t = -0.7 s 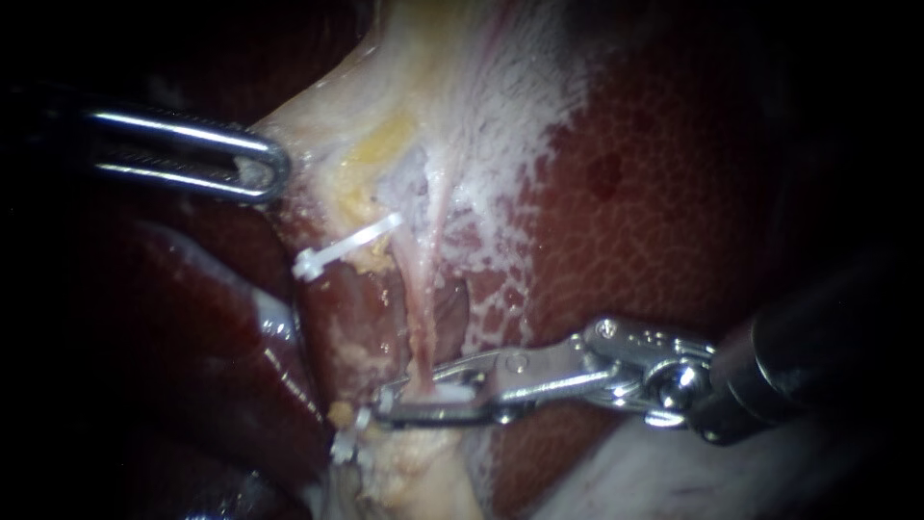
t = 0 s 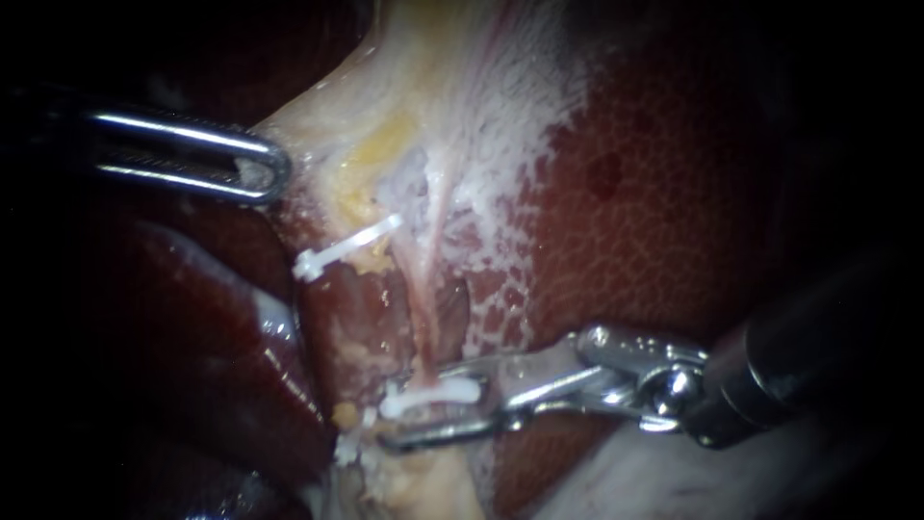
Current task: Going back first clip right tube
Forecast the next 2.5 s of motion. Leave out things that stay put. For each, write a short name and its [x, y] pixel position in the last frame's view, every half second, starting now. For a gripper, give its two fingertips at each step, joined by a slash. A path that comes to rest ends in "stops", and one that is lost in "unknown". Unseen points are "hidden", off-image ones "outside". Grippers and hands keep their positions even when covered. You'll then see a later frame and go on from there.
right gripper: [388, 383]/[381, 441] [394, 363]/[396, 451] [428, 343]/[433, 434] [469, 320]/[476, 415] [519, 294]/[529, 394] [549, 279]/[560, 381]

